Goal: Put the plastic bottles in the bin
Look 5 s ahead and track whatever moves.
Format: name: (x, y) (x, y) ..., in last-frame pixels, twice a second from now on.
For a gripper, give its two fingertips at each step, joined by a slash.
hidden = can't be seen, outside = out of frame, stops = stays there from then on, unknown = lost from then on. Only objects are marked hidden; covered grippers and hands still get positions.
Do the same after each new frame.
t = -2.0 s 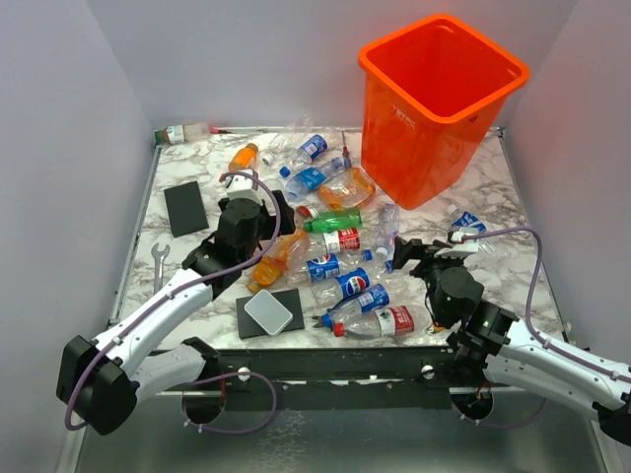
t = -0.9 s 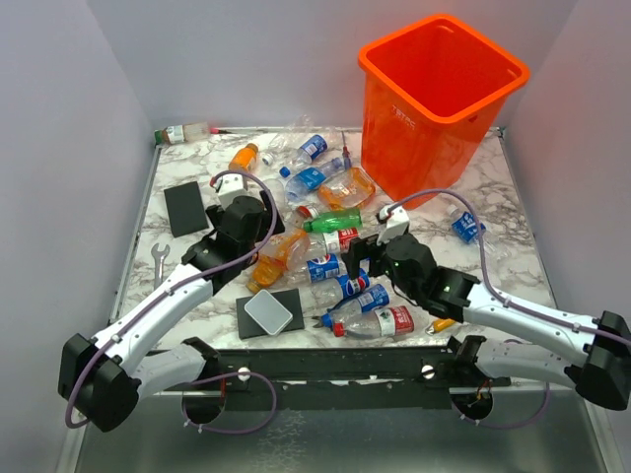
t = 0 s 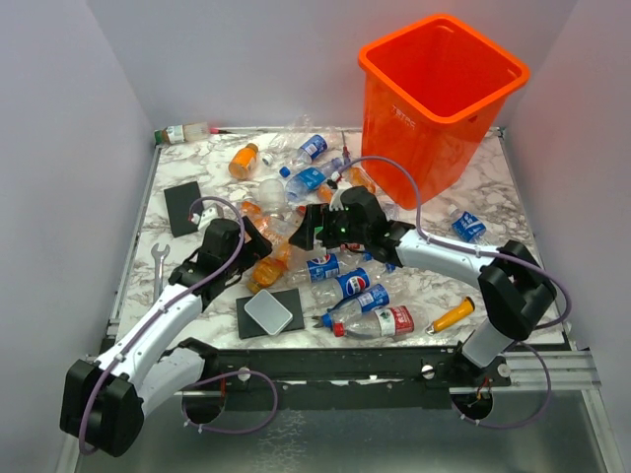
large clear bottle with orange label: (277, 239) (274, 238) (272, 231) (291, 207) (342, 217) (346, 249) (340, 245) (339, 243) (347, 227) (426, 98) (448, 56)
robot's left gripper: (242, 260)/(269, 242) (256, 258)/(274, 238) (263, 245)/(269, 235) (268, 201)/(277, 195) (336, 218)/(341, 231) (331, 236)/(336, 254) (323, 229)/(331, 247) (324, 230)/(332, 248) (313, 219)/(333, 252) (245, 194)/(283, 205) (241, 197)/(279, 203)
robot's right gripper: (290, 241)/(315, 237) (289, 245)/(307, 244) (287, 249)/(305, 249) (309, 221)/(332, 215) (359, 218)/(380, 201) (350, 210)/(368, 193) (344, 221)/(360, 210) (339, 212)/(354, 202) (343, 205)/(349, 201) (466, 47)/(481, 48) (480, 15)/(493, 21)

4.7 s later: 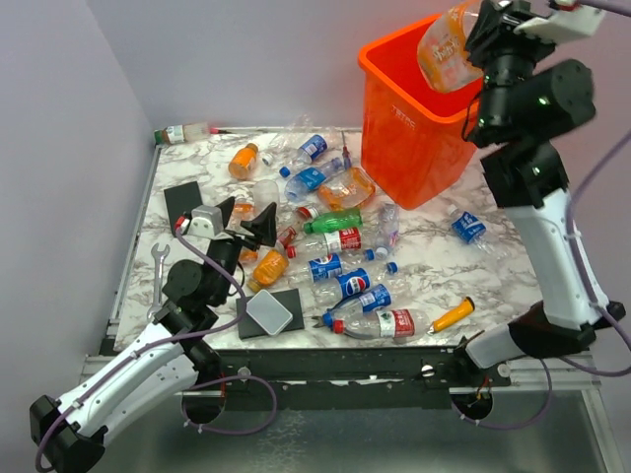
large clear bottle with orange label: (456, 45) (442, 64) (434, 76) hidden hidden hidden hidden hidden hidden hidden hidden
robot's left gripper: (236, 196)/(274, 202) (242, 198)/(280, 204) (243, 200)/(281, 205) (247, 200)/(285, 205) (252, 200)/(290, 205) (264, 217)/(299, 217) (291, 259)/(322, 262) (327, 320)/(351, 336) (337, 329)/(359, 345) (338, 315)/(361, 335) (361, 302)/(372, 340)
robot's right gripper: outside/(508, 4) (470, 22)/(483, 27) (434, 41)/(473, 53) (405, 57)/(445, 56) (376, 215)/(405, 206) (388, 241)/(417, 244) (375, 264)/(402, 262) (375, 265)/(401, 263) (376, 264)/(402, 261) (378, 264)/(404, 262) (404, 236)/(431, 240)

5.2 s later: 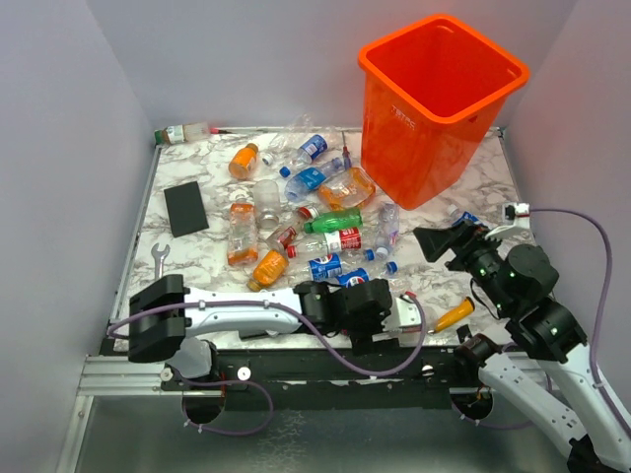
large clear bottle with red label: (387, 315) hidden hidden hidden (396, 245) (364, 215) (333, 186) (328, 175) (327, 173) (340, 180) (490, 71)
robot's left gripper: (371, 305)/(377, 343) (394, 315)/(392, 348) (392, 313)/(391, 337) (402, 293)/(404, 312) (348, 204)/(361, 218) (343, 177)/(350, 189) (341, 180)/(343, 193) (343, 177)/(345, 187) (339, 177)/(343, 196) (335, 179)/(341, 198) (260, 167)/(294, 178)
robot's right gripper: (417, 227)/(443, 232) (430, 221)/(453, 226) (432, 221)/(454, 227) (442, 214)/(465, 218) (465, 182)/(496, 180) (371, 219)/(390, 207) (358, 231)/(363, 209) (336, 247)/(341, 227) (334, 238)/(336, 231) (347, 241)/(350, 233) (439, 152)/(451, 148)

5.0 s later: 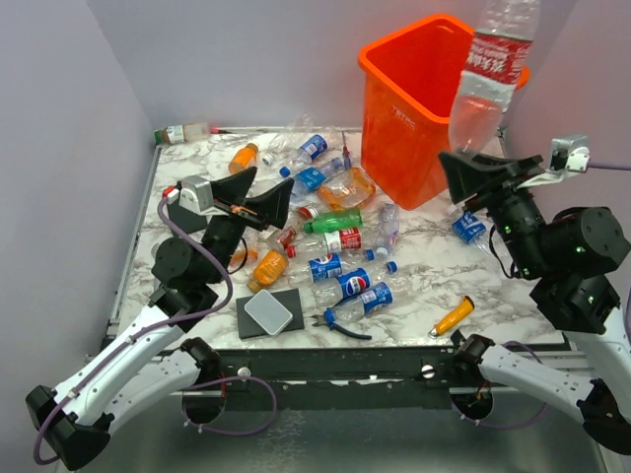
large clear bottle with red label: (491, 71) (478, 28) (467, 23) (439, 44) hidden hidden hidden hidden hidden hidden hidden
robot's left gripper: (259, 167)/(293, 178) (252, 197)/(289, 205) (250, 197)/(288, 204) (251, 197)/(289, 205) (256, 199)/(294, 207) (267, 205)/(304, 213) (304, 225)/(336, 244) (299, 222)/(333, 240) stops
robot's right gripper: (440, 150)/(452, 147) (455, 63)/(469, 66) (442, 59)/(452, 63) (422, 61)/(453, 73) (418, 55)/(453, 64) (380, 229)/(403, 228) (412, 239)/(438, 254) (470, 219)/(493, 246) (494, 219)/(512, 247) (473, 221)/(490, 248) (462, 227)/(481, 253)

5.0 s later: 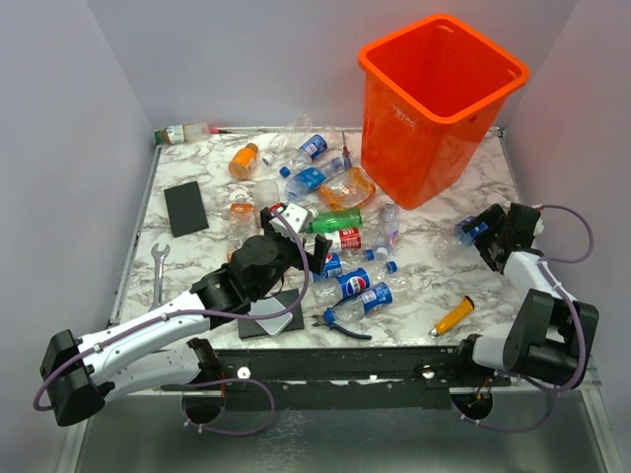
blue-label bottle with white cap: (462, 236) (471, 242) (474, 212) (454, 204) (424, 213) (394, 223) (374, 225) (369, 216) (370, 168) (434, 74) (422, 62)
robot's left gripper: (297, 221)/(331, 240) (297, 222)/(331, 241) (296, 222)/(331, 240) (291, 212)/(327, 228) (335, 181)/(364, 202) (360, 174)/(385, 198) (364, 178)/(378, 196) (365, 185)/(372, 194) (348, 116)/(361, 123) (417, 14)/(434, 23) (403, 26)/(418, 32)
robot's right gripper: (463, 227)/(481, 253) (457, 236)/(473, 257) (458, 220)/(470, 233) (436, 221)/(450, 217) (410, 234)/(417, 220) (383, 252)/(386, 235) (368, 253)/(371, 234) (360, 263)/(366, 231) (415, 264)/(429, 224) (392, 265)/(413, 249) (394, 268)/(414, 260)

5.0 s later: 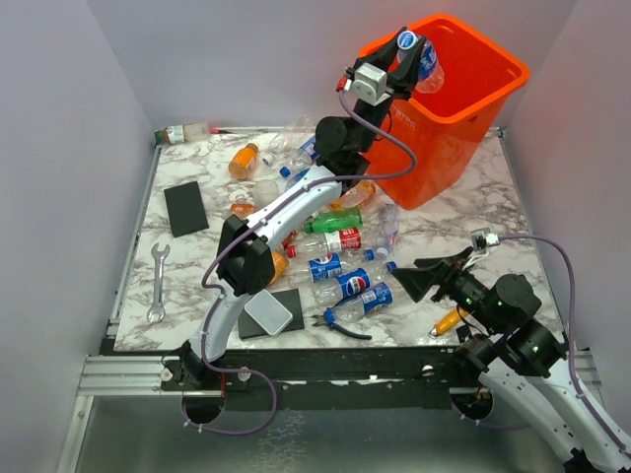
blue-label bottle with white cap: (422, 62) (456, 73) hidden hidden hidden hidden hidden hidden hidden hidden hidden
robot's left gripper: (404, 27)/(418, 33) (391, 20)/(436, 39) (355, 35)/(408, 59) (254, 156)/(300, 159) (212, 214)/(248, 206) (207, 170)/(232, 146) (193, 151)/(198, 122) (191, 146)/(191, 120) (188, 151)/(187, 127) (188, 144)/(186, 122) (188, 142)/(187, 127)
robot's right gripper: (394, 268)/(414, 260) (399, 264)/(422, 258) (417, 241)/(443, 241) (392, 236)/(418, 238) (374, 264)/(398, 264) (374, 272)/(396, 269) (380, 268)/(403, 264) (378, 262)/(406, 261) (378, 251)/(406, 250) stops

